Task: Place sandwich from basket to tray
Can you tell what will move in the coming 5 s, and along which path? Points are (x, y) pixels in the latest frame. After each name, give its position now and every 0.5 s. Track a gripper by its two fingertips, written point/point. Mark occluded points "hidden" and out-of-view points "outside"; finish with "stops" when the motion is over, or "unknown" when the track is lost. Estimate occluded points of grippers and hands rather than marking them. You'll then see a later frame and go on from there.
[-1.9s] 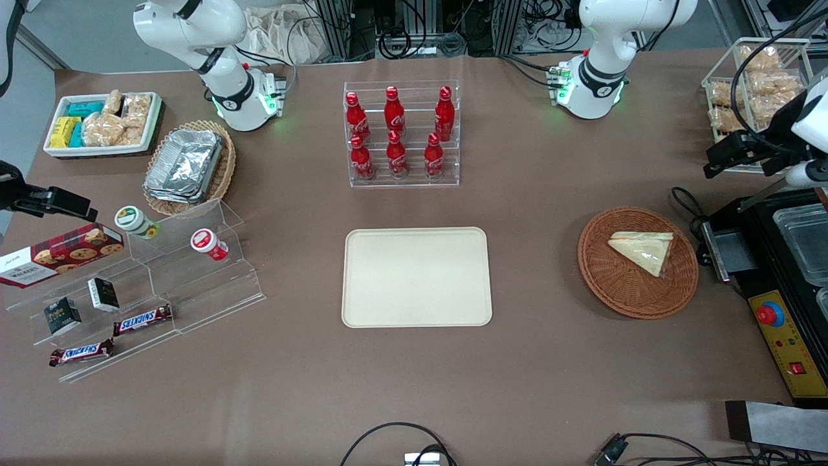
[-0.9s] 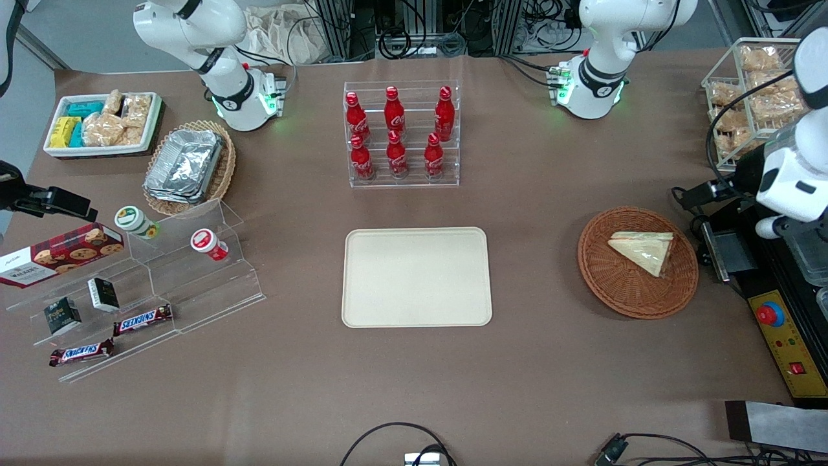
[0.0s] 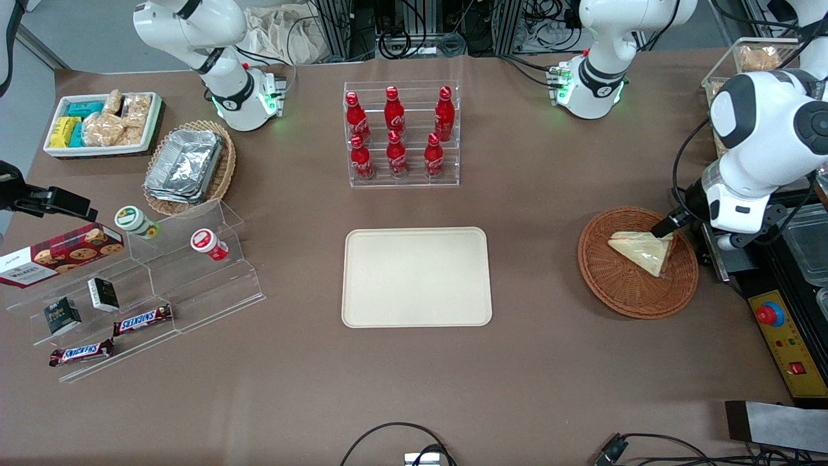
triangular wrapped sandwich: (644, 250) (644, 250) (644, 250) (644, 250) (644, 250) (645, 250) (655, 243) (660, 236) (637, 233) (594, 233) (532, 240)
gripper: (655, 233)/(685, 212) (662, 239)/(686, 218) (658, 245)/(681, 224) (651, 253)/(673, 233) (650, 254)/(667, 238) (655, 251)/(660, 246) (667, 243)/(672, 240) (674, 233)/(681, 233) (651, 225)/(658, 226) (600, 222)/(607, 223) (535, 230)/(542, 231)

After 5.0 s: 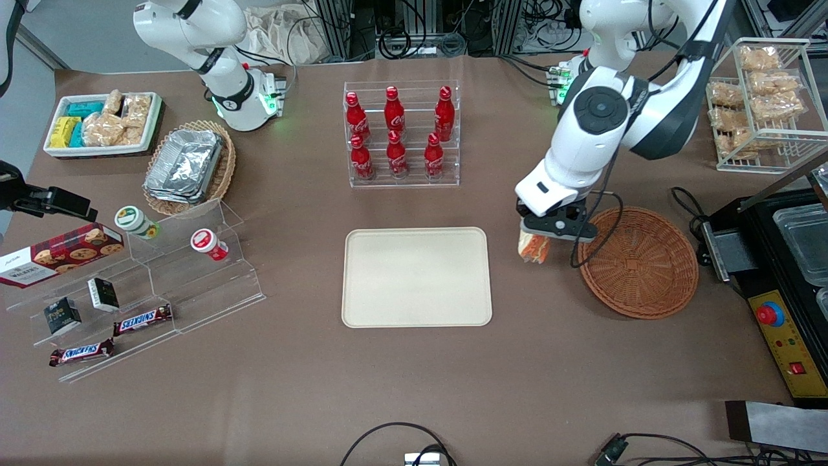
triangular wrapped sandwich: (533, 239) (501, 254) (482, 262) (473, 265) (468, 266) (464, 267) (463, 267) hidden hidden (463, 267) (463, 267)
gripper: (537, 230)/(544, 231) (502, 245)/(509, 246) (483, 258)/(490, 259) (469, 265)/(475, 265) (462, 267)/(468, 267) (460, 268)/(466, 268) (450, 268)/(474, 269) (457, 282)/(494, 280) (472, 291)/(512, 285) (516, 304)/(559, 292) (570, 308)/(615, 295)

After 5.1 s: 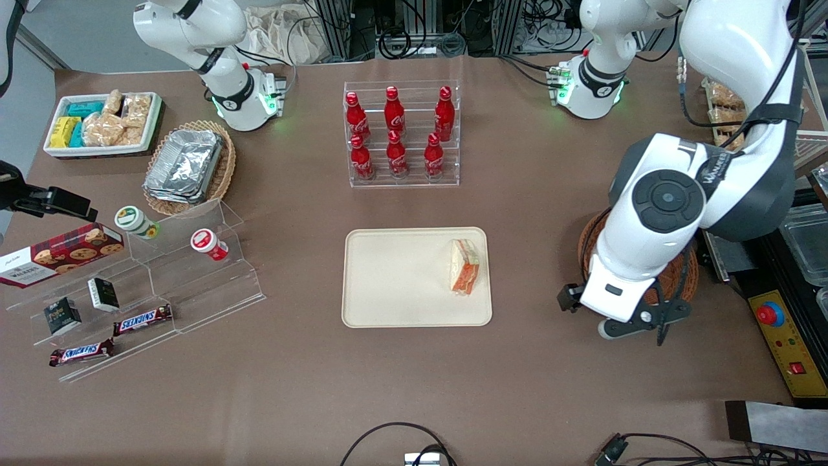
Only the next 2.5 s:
gripper: (573, 308)/(619, 295) (588, 306)/(634, 293) (638, 300)/(687, 289) (697, 266)/(752, 263) (726, 206)/(785, 205) (723, 183)/(783, 183)

